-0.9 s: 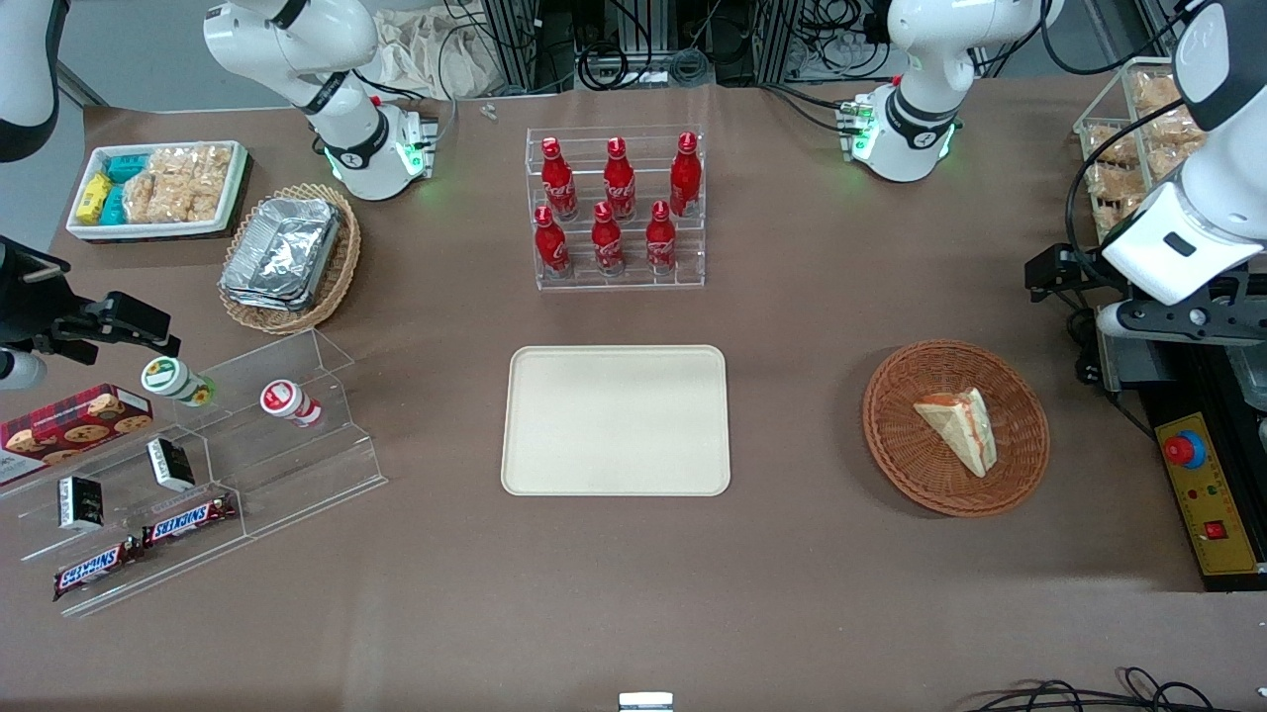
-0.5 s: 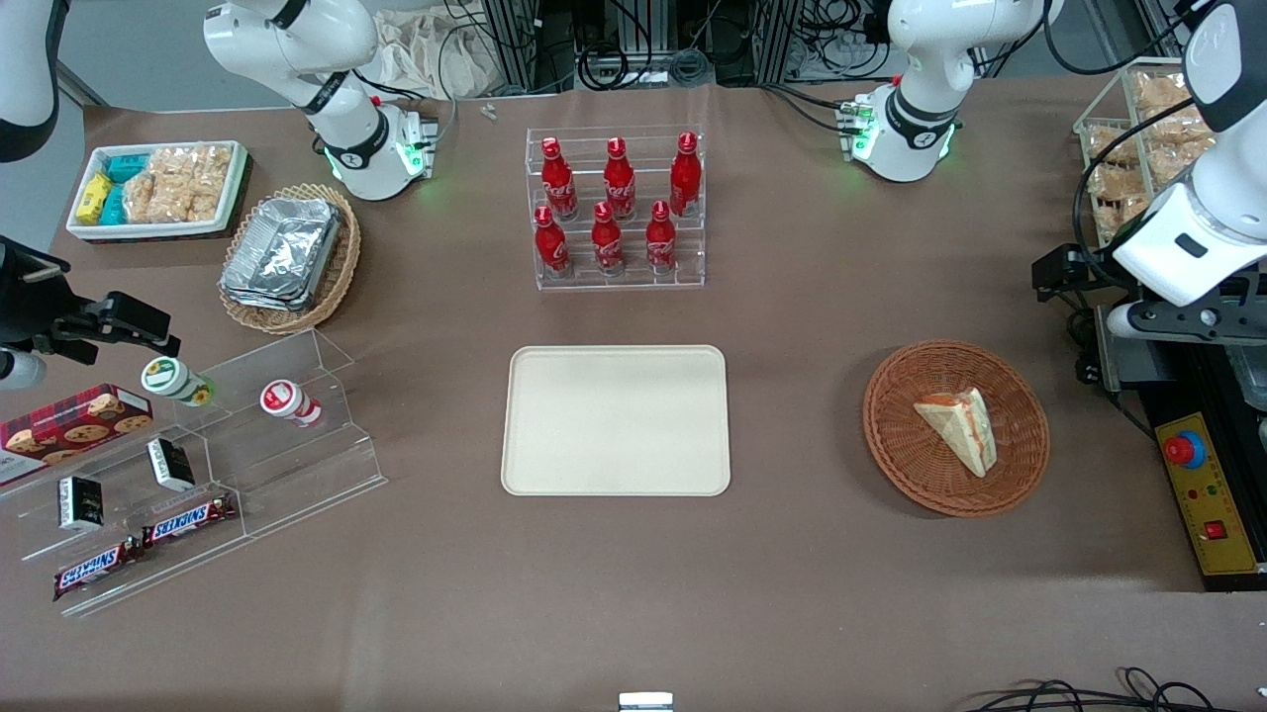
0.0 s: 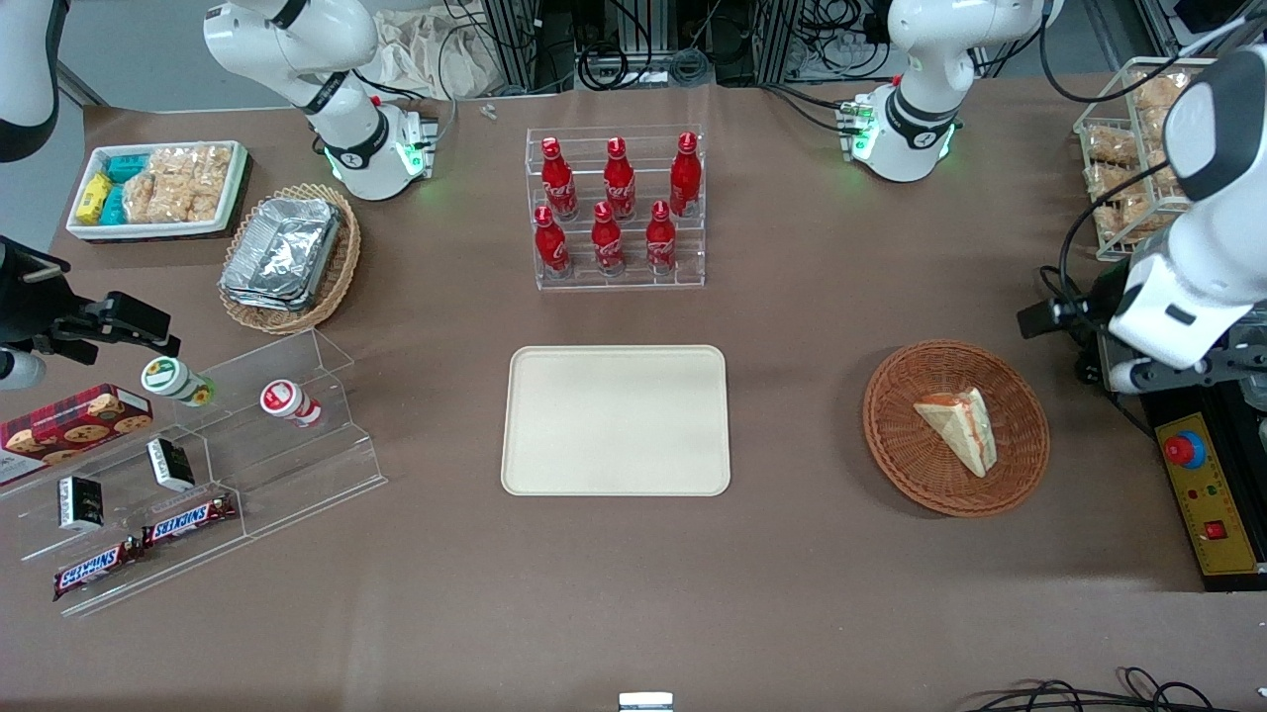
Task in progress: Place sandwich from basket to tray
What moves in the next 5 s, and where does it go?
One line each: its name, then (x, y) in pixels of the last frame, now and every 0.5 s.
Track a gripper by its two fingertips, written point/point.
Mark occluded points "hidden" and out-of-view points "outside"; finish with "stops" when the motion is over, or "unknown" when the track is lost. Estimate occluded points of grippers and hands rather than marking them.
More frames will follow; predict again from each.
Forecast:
wrapped triangular sandwich: (958, 427) (958, 427) (958, 427) (959, 427) (969, 423) (979, 420) (972, 410) (923, 386) (828, 380) (740, 392) hidden
gripper: (1028, 343)/(1102, 331) (997, 405)/(1052, 374) (977, 446)/(1024, 411) (966, 452)/(1011, 417) (946, 439)/(990, 407) (953, 431)/(973, 416) (1016, 402)/(1025, 395) (986, 372)/(999, 365) (832, 370)/(845, 368) (718, 393)/(729, 392) (696, 395)/(707, 395)

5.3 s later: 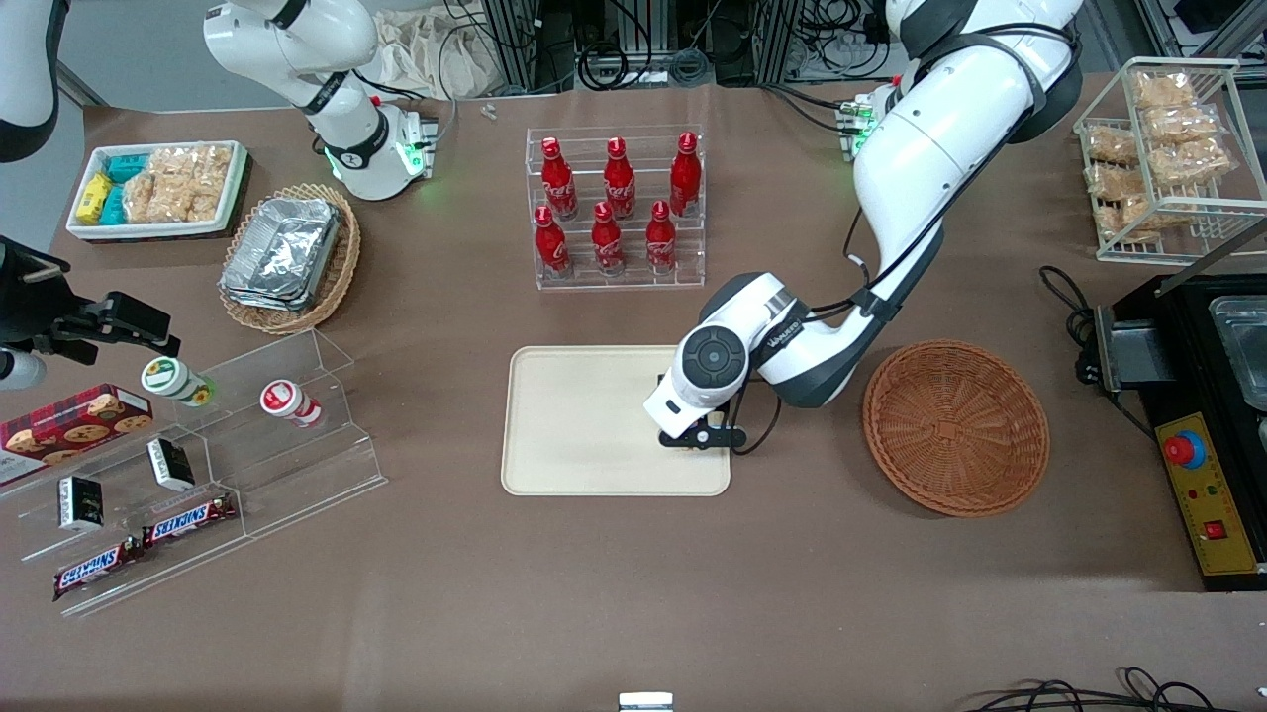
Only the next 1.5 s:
gripper: (692, 396)/(702, 395) (682, 412)/(725, 408) (788, 418)/(851, 401) (958, 360)/(1031, 352)

